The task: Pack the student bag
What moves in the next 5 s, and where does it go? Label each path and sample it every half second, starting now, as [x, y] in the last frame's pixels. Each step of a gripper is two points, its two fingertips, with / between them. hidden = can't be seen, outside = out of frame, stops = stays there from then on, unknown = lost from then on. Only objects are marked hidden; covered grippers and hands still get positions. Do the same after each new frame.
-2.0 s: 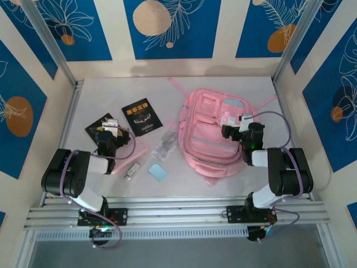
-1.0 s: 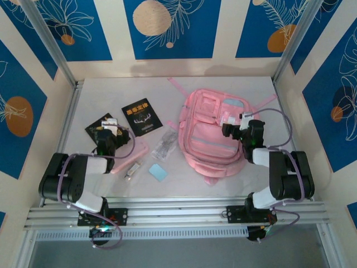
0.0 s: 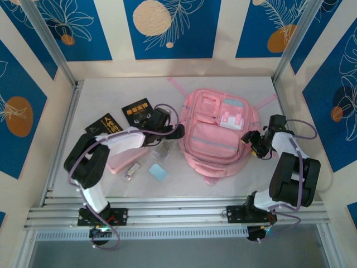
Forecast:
pink backpack: [218, 132] [218, 127] [217, 121] [216, 115] [213, 111] [210, 108] [207, 104] [210, 104] [213, 104] stops
robot's left gripper: [164, 132]/[182, 131] [184, 112]/[200, 110] [175, 96]/[191, 95] [177, 132]/[194, 130] [187, 108]/[203, 105] [179, 112]/[195, 114] [203, 134]/[211, 137] [207, 127]/[215, 129] [209, 131]/[210, 131] [189, 126]/[190, 126] [213, 130]/[213, 130]
robot's right gripper: [243, 141]/[251, 150] [222, 140]/[227, 146] [243, 122]/[251, 133] [245, 125]/[247, 128] [239, 135]/[240, 135] [229, 130]/[230, 130] [223, 122]/[223, 122] [222, 123]/[222, 123] [226, 124]/[227, 125] [236, 118]/[237, 118] [229, 115]/[236, 132]

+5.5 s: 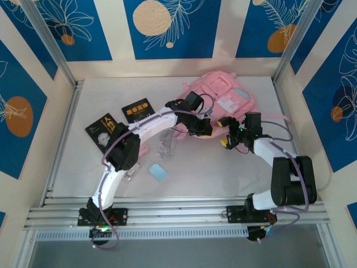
pink backpack: [215, 106] [219, 105] [221, 103] [224, 102] [224, 101] [222, 102] [220, 103] [218, 104] [217, 104] [218, 104] [225, 103]
robot's left gripper: [212, 136]/[213, 136] [199, 134]/[199, 134] [188, 128]/[189, 128] [218, 127]/[218, 127] [222, 128]/[222, 128] [219, 133]/[219, 132] [192, 129]/[192, 129] [189, 124]/[190, 124] [189, 127]/[190, 127] [190, 123]/[191, 123] [214, 119]/[215, 119]
robot's right gripper: [218, 123]/[221, 139] [220, 126]/[220, 127] [230, 122]/[231, 123] [239, 109]/[248, 125] [225, 127]/[230, 143] [225, 126]/[226, 127] [230, 129]/[231, 130] [235, 126]/[236, 127] [240, 125]/[241, 126] [237, 122]/[243, 127] [225, 128]/[232, 145]

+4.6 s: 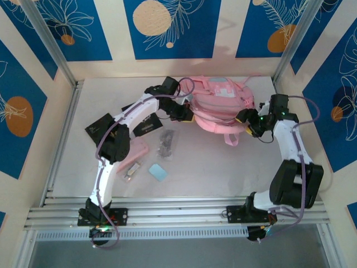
pink backpack: [219, 104] [226, 103] [223, 102] [217, 100] [210, 105] stops
robot's left gripper: [194, 121]/[194, 121] [215, 118]/[215, 118] [210, 126]/[210, 125] [191, 115]/[192, 115] [176, 111]/[182, 110] [146, 117]/[157, 114] [130, 121]/[141, 115] [131, 126]/[140, 121] stops
robot's right gripper: [236, 119]/[244, 128] [226, 129]/[232, 146] [227, 123]/[230, 133] [228, 122]/[228, 123] [219, 124]/[225, 133] [189, 115]/[198, 121] [158, 116]/[166, 118] [152, 119]/[159, 120] [150, 122]/[158, 122] [156, 121]/[164, 121] [152, 122]/[159, 122]

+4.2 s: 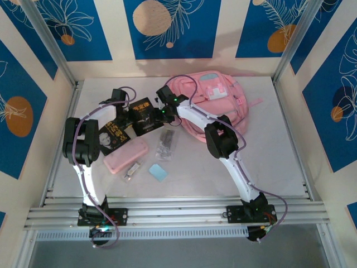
black book with deer antlers: [143, 117] [143, 116] [143, 116] [142, 116] [143, 116] [143, 116] [142, 116] [143, 116] [142, 115] [145, 115] [153, 113]
robot's right gripper: [153, 121]/[161, 121] [156, 121]/[164, 121] [151, 121]/[158, 121] [147, 116]/[153, 117] [142, 115]/[150, 117] [143, 118]/[151, 120] [139, 116]/[147, 119] [144, 116]/[152, 119] [144, 110]/[150, 113] [150, 115]/[150, 115] [160, 111]/[160, 112]

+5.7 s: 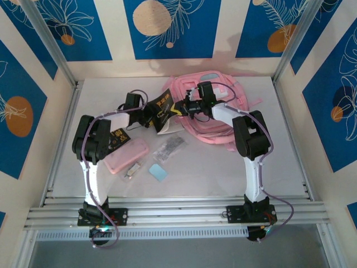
pink backpack: [209, 107] [212, 107] [213, 107] [213, 107] [213, 107] [213, 107] [213, 107] [213, 107] [200, 108] [185, 106] [185, 106]
black book with deer antlers: [165, 112] [167, 110] [165, 103] [160, 93] [159, 96] [177, 96] [206, 102] [229, 111] [226, 118] [209, 113] [220, 113]
clear plastic bag of pens: [170, 149] [170, 149] [170, 149] [170, 149] [170, 149] [170, 149] [170, 149] [170, 149] [168, 149] [160, 152] [160, 152]
robot's left gripper: [156, 120]/[162, 112] [160, 115]/[161, 112] [158, 107]/[158, 106] [154, 93]/[155, 92] [153, 98]/[153, 96] [156, 101]/[161, 88] [173, 104]/[182, 94] [181, 110]/[189, 103] [168, 114]/[172, 111] [147, 115]/[158, 108] [164, 122]/[175, 117]
robot's right gripper: [171, 110]/[171, 110] [176, 108]/[176, 108] [176, 103]/[186, 116] [158, 107]/[167, 121] [162, 97]/[165, 109] [176, 101]/[177, 103] [211, 107]/[212, 108] [233, 121]/[235, 122] [231, 126]/[232, 128] [215, 119]/[216, 121] [223, 114]/[225, 116]

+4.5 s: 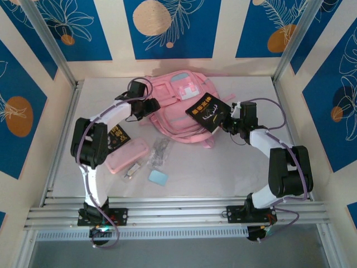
pink backpack: [185, 106] [185, 106] [185, 106] [192, 104] [197, 104] [197, 103] [197, 103] [197, 104] [195, 104] stops
black book with deer antlers: [209, 113] [220, 113] [230, 113] [248, 110] [255, 113] [226, 107] [204, 101] [197, 97] hidden hidden hidden
robot's left gripper: [147, 115]/[158, 108] [164, 122]/[175, 117] [171, 121]/[171, 121] [180, 112]/[180, 112] [182, 96]/[182, 96] [183, 91]/[183, 91] [182, 93]/[182, 93] [182, 93]/[182, 93] [181, 99]/[182, 99] [154, 122]/[163, 112] [99, 141]/[111, 128]
robot's right gripper: [215, 119]/[216, 121] [224, 114]/[225, 116] [235, 122]/[236, 123] [249, 121]/[251, 122] [254, 124]/[256, 126] [228, 121]/[229, 123] [201, 104]/[202, 106] [203, 104]/[206, 111] [219, 114]/[227, 121] [192, 114]/[201, 117] [166, 116]/[175, 118]

